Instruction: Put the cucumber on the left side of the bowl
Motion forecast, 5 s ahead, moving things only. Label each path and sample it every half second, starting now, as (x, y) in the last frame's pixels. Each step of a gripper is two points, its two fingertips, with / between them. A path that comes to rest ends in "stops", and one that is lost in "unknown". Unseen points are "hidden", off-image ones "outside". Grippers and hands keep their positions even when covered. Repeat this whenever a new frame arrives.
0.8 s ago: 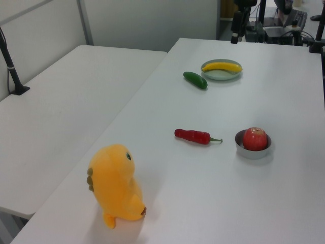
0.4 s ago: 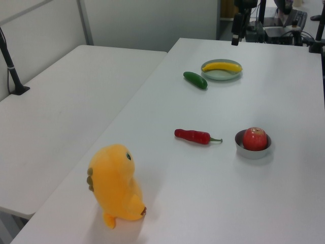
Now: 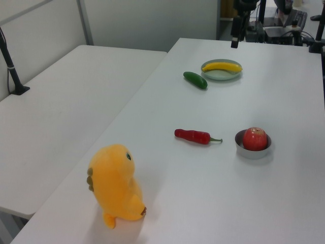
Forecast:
green cucumber: (196, 80) (196, 80) (196, 80) (196, 80) (196, 80) (196, 80) (196, 80) (196, 80) (196, 78) (192, 62) (201, 60)
gripper: (240, 41)/(234, 48) (230, 45)/(223, 52) (218, 44)/(209, 51) (210, 47)/(201, 54) (207, 53)/(197, 60) (205, 62)/(195, 70) (204, 69)/(194, 77) (203, 74)/(195, 81) (200, 76)/(195, 80) (196, 61)/(191, 64) (204, 58)/(199, 62)

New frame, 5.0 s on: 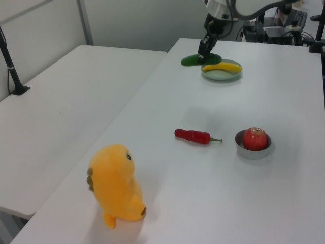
green cucumber: (202, 60) (215, 92) (228, 125) (237, 150) (240, 159) (241, 166) (241, 167) (242, 164) (243, 163) (242, 165) (242, 166)
gripper: (205, 58)/(201, 63) (216, 81)/(214, 87) (233, 123)/(231, 131) (238, 146)/(236, 156) (240, 148)/(238, 158) (241, 141)/(238, 160) (241, 109)/(235, 127) (246, 62)/(237, 76) (256, 35)/(247, 44) (248, 33)/(244, 41) unknown

